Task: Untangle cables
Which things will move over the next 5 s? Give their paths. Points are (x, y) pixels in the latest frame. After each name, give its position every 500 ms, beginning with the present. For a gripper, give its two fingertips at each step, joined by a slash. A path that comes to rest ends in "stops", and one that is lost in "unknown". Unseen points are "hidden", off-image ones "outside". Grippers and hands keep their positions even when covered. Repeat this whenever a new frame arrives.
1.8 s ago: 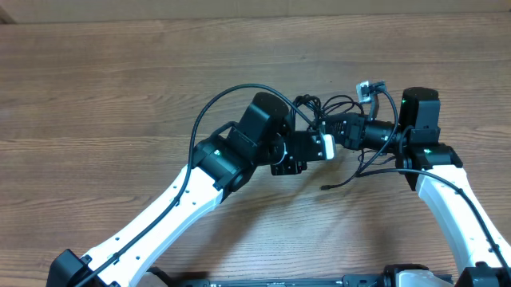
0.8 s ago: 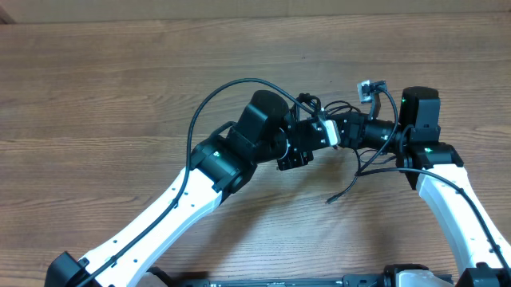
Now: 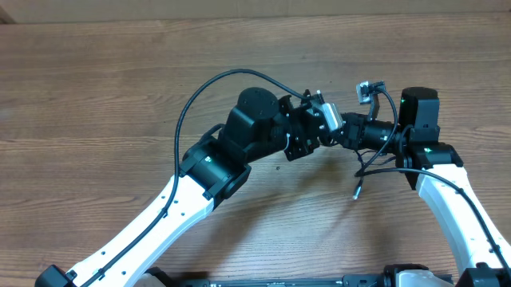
tangled black cable bundle: (330, 134) (327, 132) (327, 129) (331, 121) (350, 106) (367, 103) (369, 104) (356, 115) (344, 122) stops
robot's left gripper: (331, 113)/(331, 113) (328, 94)/(328, 94) (317, 76)/(317, 76) (302, 92)/(302, 92) (301, 110)/(301, 110) (298, 138)/(298, 138) (302, 120)/(316, 140) (301, 105)/(328, 143) (306, 121)/(331, 157) (308, 134)/(334, 165) (317, 138)/(341, 168)
robot's right gripper: (318, 125)/(318, 125) (317, 125)/(317, 125) (317, 125)/(317, 125) (321, 116)/(321, 116) (357, 95)/(357, 95) (387, 88)/(387, 88) (386, 87)/(386, 87) (361, 105)/(361, 105) (336, 114)/(336, 114) stops

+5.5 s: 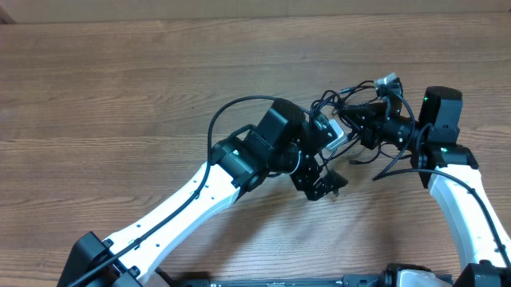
tangled black cable bundle: (341, 120) (341, 119) (342, 119) (342, 120) (342, 120) (341, 122) (337, 116) (332, 117) (327, 120) (324, 129) (326, 134)
robot's left gripper: (325, 150)/(345, 185) (309, 152)/(331, 187) (319, 151)/(339, 186) (328, 158)/(340, 182) (335, 168)/(335, 169) (328, 153)/(328, 153) (302, 111)/(302, 111) (281, 116)/(281, 116) (265, 140)/(265, 140) (253, 170)/(256, 158) (256, 164)/(278, 128)

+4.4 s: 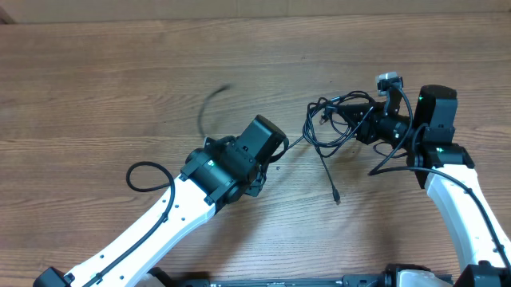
tangled black cable bundle: (324, 128) (325, 133) (327, 132) (322, 137) (323, 142) (326, 146) (326, 145) (326, 144) (327, 141) stops
robot's left gripper: (257, 162)/(257, 161) (252, 177)/(266, 137) (252, 135)/(294, 144) (266, 111)/(293, 147) (285, 101)/(300, 142) (289, 107)/(310, 148) (288, 106)/(321, 151) (295, 118)/(334, 135) (300, 134)/(338, 140) (295, 139)/(328, 139) (290, 135)/(322, 133)
robot's right gripper: (342, 108)/(342, 108) (350, 105)/(350, 105) (345, 103)/(345, 103) (334, 111)/(334, 111) (331, 117)/(331, 117) stops

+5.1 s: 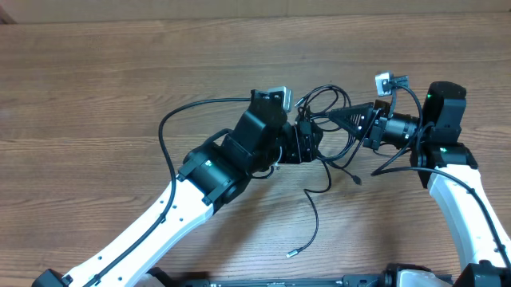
tangled black cable bundle: (326, 138) (326, 138) (327, 135) (303, 141) (285, 142) (281, 136) (276, 137) (267, 141) (263, 143) (261, 147) (259, 151)
robot's left gripper: (291, 135)/(321, 134) (302, 134)/(312, 133) (307, 130)/(307, 130) (286, 131)/(287, 131) (268, 128)/(268, 128) (261, 124)/(261, 123) (256, 127)/(256, 126) (250, 134)/(250, 134) (248, 143)/(248, 143) (236, 154)/(260, 132) (245, 130)/(259, 131)
robot's right gripper: (331, 114)/(331, 114) (331, 115)/(331, 115) (330, 115)/(331, 114) (329, 114)/(349, 108) (334, 112)/(358, 102) (305, 143)/(318, 114) (273, 157)/(288, 127) (274, 149)/(283, 134) (277, 146)/(279, 143) (280, 142)/(280, 142) (282, 144)/(282, 144)

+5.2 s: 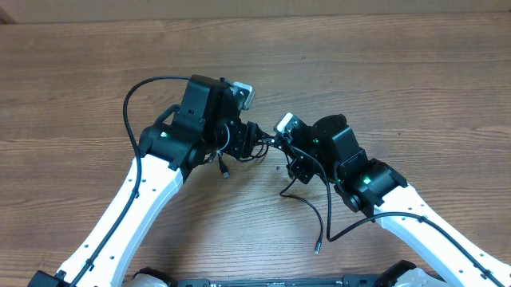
tangled black cable bundle: (259, 153) (259, 153) (259, 153) (257, 155) (258, 158) (261, 155) (272, 145) (282, 136) (284, 121) (284, 119) (279, 125)
robot's left gripper: (238, 125)/(260, 134) (226, 118)/(245, 137) (242, 126)/(257, 146) (242, 125)/(259, 149) (250, 139)/(254, 145) (249, 137)/(257, 148) (239, 124)/(266, 154) (264, 120)/(292, 141) (258, 120)/(291, 127) (244, 113)/(280, 117) (250, 108)/(285, 112)
robot's right gripper: (282, 145)/(282, 145) (282, 145)/(282, 145) (280, 145)/(280, 145) (275, 151)/(275, 150) (273, 148)/(273, 148) (272, 148)/(272, 148) (283, 139)/(283, 138) (291, 117)/(292, 117) (305, 107)/(306, 106) (297, 107)/(298, 107) (294, 110)/(295, 110)

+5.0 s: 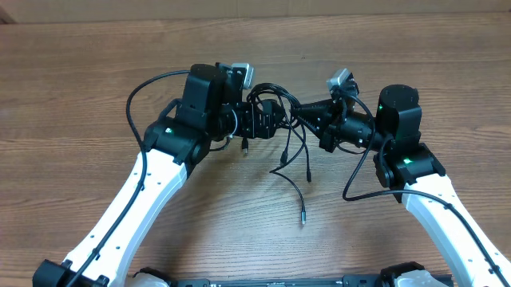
tangled black cable bundle: (279, 125) (279, 125) (279, 125) (278, 125) (278, 124) (277, 126) (274, 137) (267, 147) (266, 143) (268, 135) (270, 126)
robot's left gripper: (250, 108)/(285, 112) (259, 108)/(285, 112) (262, 107)/(283, 114) (263, 106)/(269, 108) (263, 105)/(263, 105) (257, 100)/(257, 100) (237, 123)/(237, 123) (222, 156)/(222, 155) (213, 179)/(213, 142) (182, 173)/(197, 133) (166, 134)/(200, 103)
robot's right gripper: (294, 110)/(295, 110) (294, 110)/(294, 110) (294, 110)/(294, 110) (294, 111)/(294, 111) (293, 116)/(293, 116) (299, 127)/(299, 127) (298, 130)/(298, 130) (295, 132)/(295, 132) (297, 129)/(297, 129) (300, 126)/(300, 126) (301, 125)/(301, 125)

